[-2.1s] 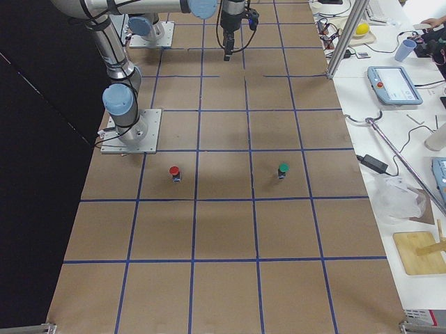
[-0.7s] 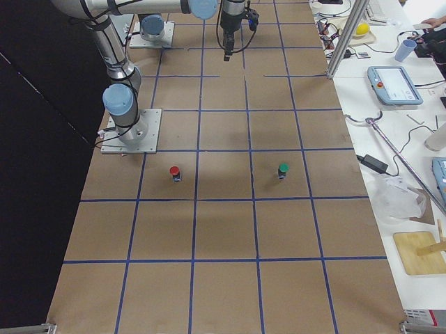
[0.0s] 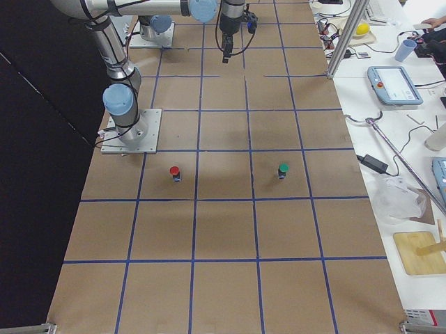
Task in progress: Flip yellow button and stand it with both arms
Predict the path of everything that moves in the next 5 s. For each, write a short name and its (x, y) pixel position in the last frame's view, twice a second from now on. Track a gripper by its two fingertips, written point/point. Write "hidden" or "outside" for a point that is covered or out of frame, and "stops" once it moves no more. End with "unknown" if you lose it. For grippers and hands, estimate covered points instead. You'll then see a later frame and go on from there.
robot's left gripper: outside/(230, 5) (226, 7)/(228, 13) (225, 10)/(227, 15) (227, 12)/(228, 14) (233, 15)/(234, 17) (233, 21)/(234, 20) (229, 10)/(232, 6) (226, 2)/outside (224, 0)/outside outside (227, 1)/outside
robot's right gripper: (223, 49)/(224, 63) (223, 50)/(224, 63) (223, 50)/(223, 63) (224, 50)/(225, 63) (224, 49)/(225, 63) (229, 40)/(222, 55) (239, 26)/(223, 37) (245, 15)/(225, 21) (245, 10)/(225, 15) (242, 9)/(222, 13) (241, 9)/(221, 12)

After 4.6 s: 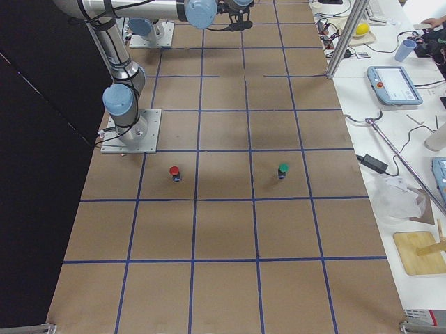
robot's left gripper: outside (229, 1)/outside outside outside outside outside outside outside outside outside outside
robot's right gripper: (242, 9)/(222, 13) (241, 8)/(221, 12) (240, 7)/(222, 11) (242, 6)/(222, 10) (242, 3)/(223, 6) (240, 4)/(226, 6) (238, 3)/(229, 5) (238, 2)/(229, 4) (238, 2)/(229, 4) (239, 3)/(230, 5) (241, 22)/(232, 26)

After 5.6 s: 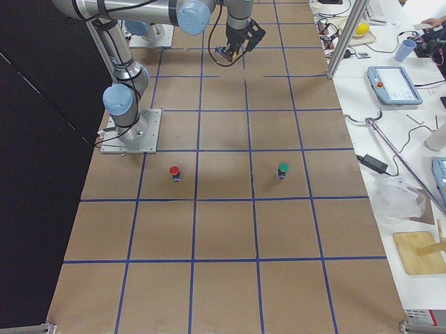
yellow push button: (226, 52) (230, 74) (235, 96) (238, 112) (239, 121) (240, 132) (242, 142) (242, 150) (241, 155) (239, 160) (238, 165)
robot's right gripper: (235, 55)/(230, 61) (244, 82)/(239, 88) (247, 98)/(242, 103) (248, 112)/(242, 116) (250, 118)/(244, 122) (253, 131)/(246, 135) (254, 144)/(247, 148) (252, 150)/(244, 154) (249, 155)/(242, 158) (247, 162)/(239, 165) (247, 165)/(239, 168)

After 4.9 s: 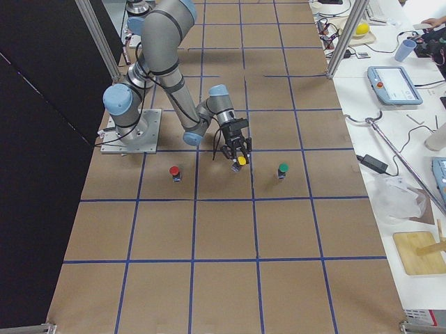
robot's right gripper: (247, 165)/(239, 167) (247, 165)/(239, 168) (245, 169)/(236, 172) (244, 171)/(236, 174) (247, 169)/(234, 173) (249, 165)/(233, 171) (255, 158)/(237, 165) (255, 149)/(238, 156) (254, 132)/(239, 140) (244, 105)/(231, 114) (238, 74)/(230, 85)

